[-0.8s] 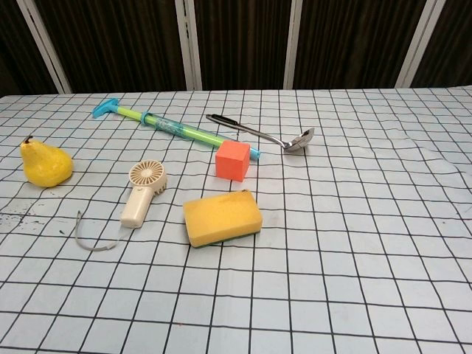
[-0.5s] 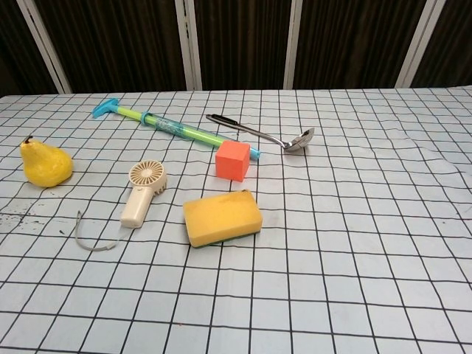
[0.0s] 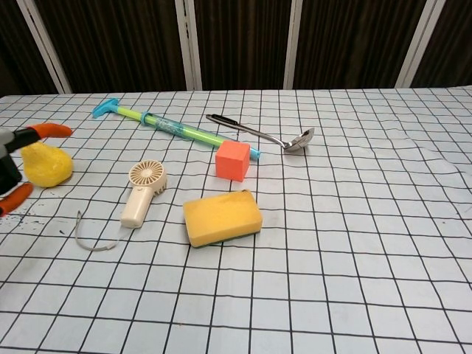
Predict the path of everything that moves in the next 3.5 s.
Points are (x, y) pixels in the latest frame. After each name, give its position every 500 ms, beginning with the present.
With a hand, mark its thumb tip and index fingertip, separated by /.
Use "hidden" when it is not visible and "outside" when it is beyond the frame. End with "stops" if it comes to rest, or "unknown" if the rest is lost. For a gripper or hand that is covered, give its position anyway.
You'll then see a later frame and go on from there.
robot hand: (32, 186)/(72, 133) (76, 201)/(109, 161) (111, 214)/(140, 183) (113, 217)/(142, 186) (114, 220)/(142, 188) (116, 221)/(145, 190) (112, 216)/(139, 185) (83, 184)/(106, 99)

